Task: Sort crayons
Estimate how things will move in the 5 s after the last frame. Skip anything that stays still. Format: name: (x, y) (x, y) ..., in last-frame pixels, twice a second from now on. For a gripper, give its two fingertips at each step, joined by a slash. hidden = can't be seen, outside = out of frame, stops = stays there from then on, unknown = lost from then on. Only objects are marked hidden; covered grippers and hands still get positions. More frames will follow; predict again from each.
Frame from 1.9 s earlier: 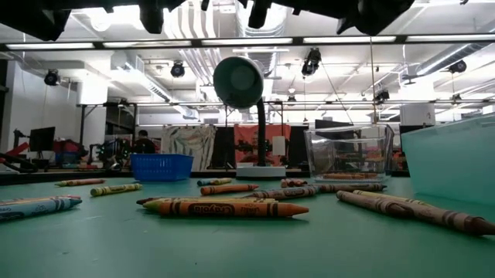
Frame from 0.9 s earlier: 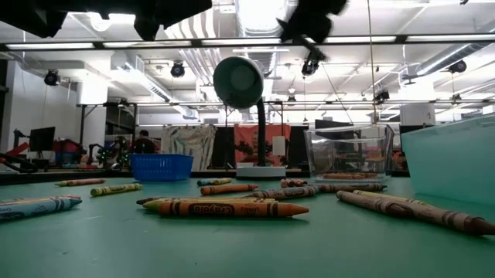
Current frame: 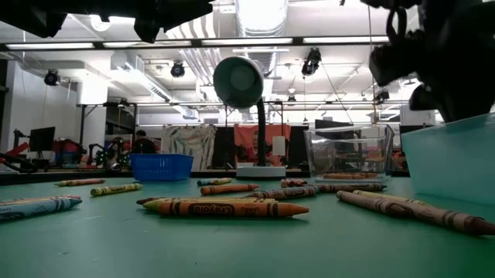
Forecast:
robot's left gripper: (209, 6)/outside (210, 10)/(213, 0) (211, 43)/(214, 35) (157, 109)/(159, 109) (125, 141)/(133, 137) (122, 172)/(130, 173) (124, 185)/(130, 188) (129, 185)/(129, 185) (138, 162)/(138, 162) (93, 76)/(93, 76) outside
robot's right gripper: (471, 149)/(470, 149) (476, 146)/(469, 151) (399, 74)/(394, 83) (347, 43)/(344, 49) (346, 43)/(343, 51) (345, 44)/(342, 51) (343, 43)/(340, 49) (342, 42)/(339, 48) (343, 42)/(340, 49) (346, 50)/(343, 56) (348, 60)/(345, 65)

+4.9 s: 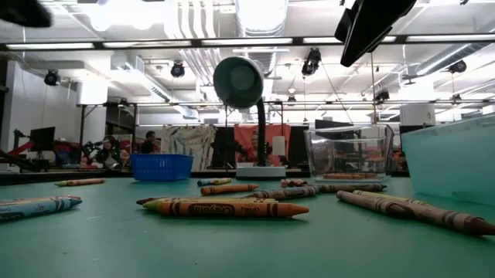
robot's left gripper: outside outside outside outside outside outside (81, 44)/(73, 39) (136, 57)/(132, 58) (146, 60)/(145, 59) (181, 55)/(181, 54) (189, 56)/(190, 54)
robot's right gripper: (348, 59)/(345, 65) (348, 59)/(345, 65) (355, 55)/(351, 60) (363, 40)/(357, 47) (367, 32)/(360, 40) (348, 27)/(343, 34) (317, 35)/(318, 40) (301, 70)/(303, 73) (298, 85)/(299, 88) (297, 102)/(298, 104) (343, 132)/(343, 134)

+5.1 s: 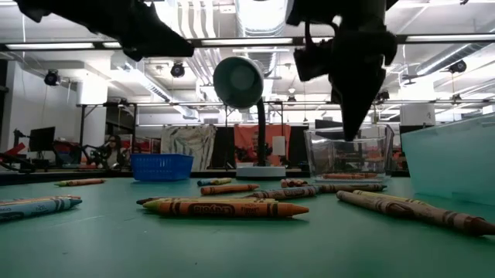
dark purple crayon: (351, 188) (351, 188) (352, 188) (337, 175) (317, 159) (294, 137) (253, 91) (212, 45) (205, 39) (192, 57) (169, 93)
robot's left gripper: (191, 52)/(191, 49) (193, 46)/(194, 43) (194, 49)/(194, 46) (194, 49)/(194, 46) (194, 49)/(194, 46) (194, 28)/(191, 23) (188, 20)/(185, 12) (210, 17)/(204, 4) (208, 11)/(207, 10) (205, 33)/(205, 33) (166, 89)/(166, 89)
robot's right gripper: (350, 140)/(350, 141) (339, 167)/(337, 167) (337, 182)/(334, 180) (338, 195)/(334, 193) (329, 190)/(329, 190) (277, 131)/(277, 131) (207, 41)/(207, 41) (201, 27)/(201, 27) (202, 32)/(202, 32) (204, 30)/(208, 42) (216, 29)/(220, 40)

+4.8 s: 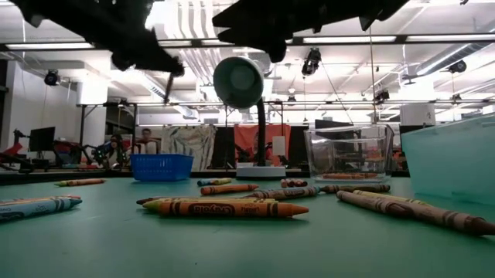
dark purple crayon: (170, 82) (168, 109) (167, 136) (163, 154) (162, 163) hidden hidden hidden hidden hidden hidden
robot's left gripper: (180, 70)/(180, 70) (160, 113)/(160, 113) (166, 132)/(167, 132) (166, 146)/(166, 146) (162, 146)/(166, 146) (167, 119)/(173, 119) (170, 94)/(175, 91) (171, 77)/(175, 72) (173, 90)/(176, 85) (191, 103)/(193, 100) (228, 138)/(231, 137)
robot's right gripper: (214, 25)/(219, 37) (218, 37)/(222, 47) (220, 45)/(224, 54) (222, 49)/(226, 59) (223, 50)/(226, 59) (223, 51)/(227, 61) (223, 51)/(227, 61) (227, 59)/(231, 68) (246, 71)/(250, 80) (299, 97)/(302, 102) (312, 93)/(313, 98)

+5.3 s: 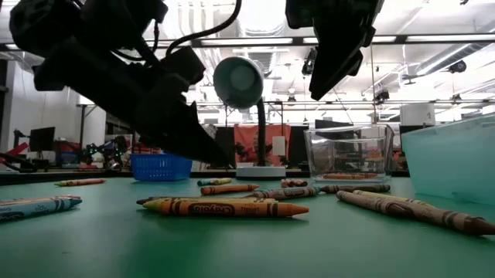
orange crayon: (229, 188) (229, 188) (221, 164) (212, 139) (206, 120) hidden hidden hidden hidden (287, 49) (320, 86)
robot's left gripper: (224, 160)/(227, 159) (222, 179)/(226, 180) (221, 189)/(224, 191) (221, 187)/(221, 187) (209, 93)/(209, 93) outside outside outside outside outside (206, 16)/(212, 3)
robot's right gripper: (313, 93)/(314, 99) (310, 91)/(311, 96) (309, 91)/(311, 96) (300, 88)/(300, 93) (261, 68)/(260, 73) outside outside outside outside (245, 13)/(246, 13) (322, 90)/(323, 90)

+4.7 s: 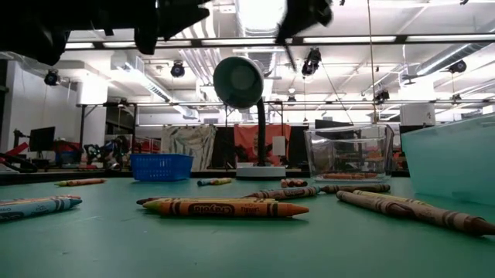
orange crayon: (287, 49) (343, 111) (345, 134) (347, 156) (349, 174) stops
robot's left gripper: (206, 11)/outside (207, 17)/(212, 4) (206, 19)/(212, 6) (206, 19)/(213, 7) (206, 19)/(213, 7) (208, 25)/(214, 11) (208, 68)/(216, 60) (123, 107)/(128, 109) (106, 128)/(111, 133) (82, 151)/(89, 154) (79, 164)/(88, 167)
robot's right gripper: (280, 45)/(281, 45) (337, 111)/(337, 111) (354, 133)/(354, 133) (347, 152)/(348, 152) (349, 155)/(352, 154) (332, 134)/(337, 133) (309, 84)/(313, 86) (309, 65)/(311, 69) (315, 41)/(316, 47) (313, 42)/(314, 47) (311, 42)/(312, 47)

